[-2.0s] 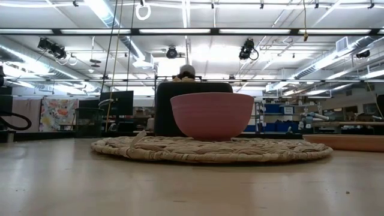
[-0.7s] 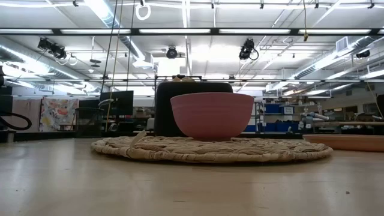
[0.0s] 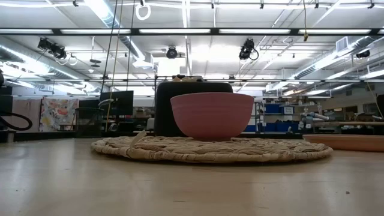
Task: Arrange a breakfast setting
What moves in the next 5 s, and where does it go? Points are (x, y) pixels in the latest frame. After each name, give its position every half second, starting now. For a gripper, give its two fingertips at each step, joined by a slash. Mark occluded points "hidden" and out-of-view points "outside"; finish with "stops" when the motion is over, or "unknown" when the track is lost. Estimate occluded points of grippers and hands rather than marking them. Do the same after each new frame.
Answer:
yellow cereal box: hidden hidden hidden (364, 7) (326, 14) (297, 26) (294, 32) (293, 37) (294, 39) (291, 37) (289, 35)
robot's right gripper: outside outside outside outside outside outside/(330, 8) (345, 1)/(327, 19) (345, 2)/(326, 20) (344, 4)/(325, 21) (344, 3)/(324, 20) outside/(321, 16)

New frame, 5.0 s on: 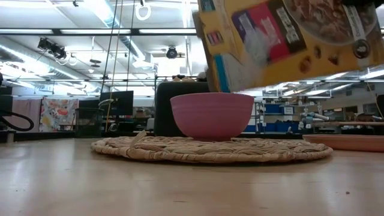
yellow cereal box: (289, 35) (290, 35) (292, 37) (288, 31) (293, 38) (291, 34) (296, 29) (300, 24) (304, 18) (314, 11) hidden
robot's right gripper: outside/(321, 16) outside/(323, 17) (343, 0)/(324, 18) outside/(325, 17) outside/(323, 16) outside/(323, 16) outside/(333, 10) outside/(342, 3) outside outside outside

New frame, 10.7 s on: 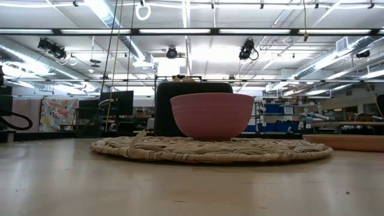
yellow cereal box: hidden hidden hidden hidden hidden hidden hidden (243, 10) (267, 41) (279, 67) (284, 83)
robot's right gripper: outside outside outside outside outside outside outside outside (268, 31)/(274, 33) (276, 67)/(284, 67) (281, 78)/(288, 78)

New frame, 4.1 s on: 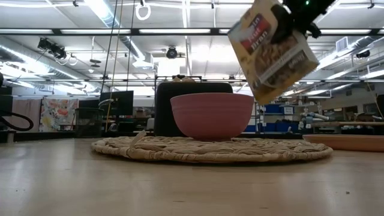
yellow cereal box: (272, 49) (280, 71) (284, 84) (284, 86) (286, 86) (290, 86) stops
robot's right gripper: (271, 42)/(277, 45) (278, 72)/(285, 72) (281, 83)/(289, 83) (281, 88)/(290, 88) (291, 88)/(305, 88) (310, 80)/(324, 82) (335, 82)/(350, 84) (340, 60)/(354, 66) outside/(320, 11) outside outside

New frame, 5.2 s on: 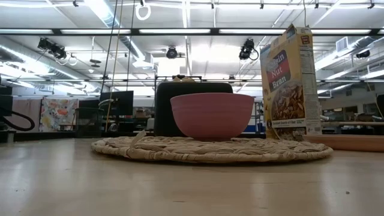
orange plate: (352, 142) (352, 142) (352, 142) (352, 142) (352, 142) (352, 142) (352, 142) (349, 142) (335, 79) (301, 8) hidden
robot's left gripper: outside (132, 72)/(120, 48) (125, 106)/(116, 89) (125, 93)/(118, 69) (129, 81)/(123, 54) (142, 35)/(138, 3) (145, 31)/outside (145, 30)/outside (151, 12)/outside outside outside
robot's right gripper: outside outside/(240, 12) (274, 110)/(267, 107) (258, 99)/(248, 99) (269, 106)/(259, 105) (271, 109)/(258, 110) (345, 128)/(340, 126) (363, 155)/(362, 153) outside outside outside

